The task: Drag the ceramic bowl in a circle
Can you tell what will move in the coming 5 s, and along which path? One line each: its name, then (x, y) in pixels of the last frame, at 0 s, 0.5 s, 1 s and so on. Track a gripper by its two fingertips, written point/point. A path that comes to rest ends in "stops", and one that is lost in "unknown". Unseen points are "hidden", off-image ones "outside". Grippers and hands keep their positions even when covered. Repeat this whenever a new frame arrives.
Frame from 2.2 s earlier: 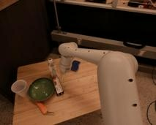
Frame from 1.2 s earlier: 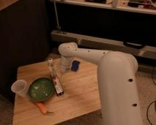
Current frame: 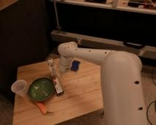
robot's right gripper: (60, 78)/(60, 78) (59, 81)/(53, 76) (58, 83)/(49, 77) (58, 82)/(47, 78) (56, 83)/(45, 80) (57, 85)/(46, 83) (57, 88)/(46, 87) (57, 89)/(46, 87) (56, 87)/(45, 85) (56, 86)/(45, 84) (56, 87)/(45, 86)

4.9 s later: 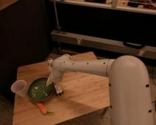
green ceramic bowl: (41, 89) (41, 89) (41, 89) (41, 89) (40, 90) (38, 90) (37, 88) (43, 84) (50, 83) (51, 85) (51, 87)
clear plastic cup: (20, 88) (20, 88) (20, 88) (20, 88) (19, 88) (17, 88) (15, 88) stops
wrapped snack bar: (58, 86) (58, 86) (58, 86) (58, 86) (58, 86) (58, 86) (59, 86) (61, 86) (67, 85) (68, 86) (68, 87)
clear plastic bottle: (52, 69) (52, 69) (52, 69) (52, 69) (52, 69) (52, 69) (53, 69) (53, 68) (56, 66) stops
robot's right gripper: (56, 87)/(45, 85) (56, 88)/(45, 87) (55, 88)/(44, 87) (54, 89)/(43, 88) (53, 90)/(42, 89) (51, 91)/(42, 90) (50, 89)/(46, 89) (57, 86)/(53, 85) (62, 86)/(59, 85) (63, 86)/(59, 86) (64, 90)/(60, 89)

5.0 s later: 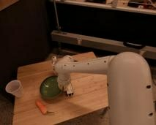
green ceramic bowl: (51, 87) (52, 91) (52, 95) (45, 102) (37, 100) (46, 88) (53, 85) (55, 93) (46, 105) (34, 105) (37, 95)
orange pepper: (42, 108) (42, 108) (42, 108) (35, 116) (26, 118) (21, 119) (24, 117) stops
robot's right gripper: (64, 90)/(60, 89) (63, 90)/(60, 89) (66, 97)/(62, 97) (60, 102)/(56, 102) (52, 100)/(48, 100) (59, 89)/(55, 89) (66, 88)/(62, 87) (69, 95)/(65, 95) (61, 105)/(57, 105) (49, 102)/(45, 103) (51, 95)/(48, 95)

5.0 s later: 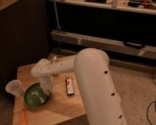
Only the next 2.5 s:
green ceramic bowl: (37, 95) (44, 85) (51, 87) (53, 94) (46, 101) (41, 104)
robot's right gripper: (51, 95)/(48, 95) (56, 85)/(53, 85) (64, 89)/(61, 89) (67, 95)/(64, 95) (60, 103)/(56, 103) (53, 100)/(49, 100)

